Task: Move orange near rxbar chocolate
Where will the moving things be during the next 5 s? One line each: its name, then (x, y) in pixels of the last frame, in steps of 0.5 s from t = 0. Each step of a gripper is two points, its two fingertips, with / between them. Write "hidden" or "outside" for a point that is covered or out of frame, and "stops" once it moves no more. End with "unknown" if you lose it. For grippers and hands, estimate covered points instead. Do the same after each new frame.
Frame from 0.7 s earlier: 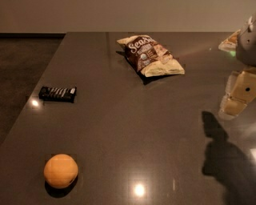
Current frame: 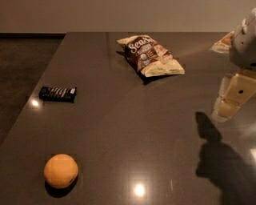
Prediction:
orange: (61, 171) (61, 171) (61, 171) (61, 171) (61, 171) (61, 171) (61, 171) (61, 171) (61, 171) (61, 171) (66, 158)
robot gripper: (211, 49)/(216, 119) (180, 60)/(187, 134) (152, 72)/(162, 149) (128, 84)/(140, 163) (109, 97)/(119, 181) (90, 111)/(99, 200) (76, 120)/(84, 203) (66, 126)/(74, 203) (61, 131)/(67, 203) (57, 143)/(61, 199) (62, 138)/(64, 179)

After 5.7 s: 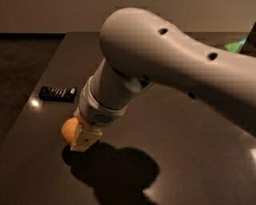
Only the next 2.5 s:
orange: (76, 131) (79, 114) (77, 104) (76, 101) stops
robot gripper: (74, 115)/(73, 149) (80, 101)/(74, 130) (79, 92)/(70, 117) (77, 90)/(69, 114) stops

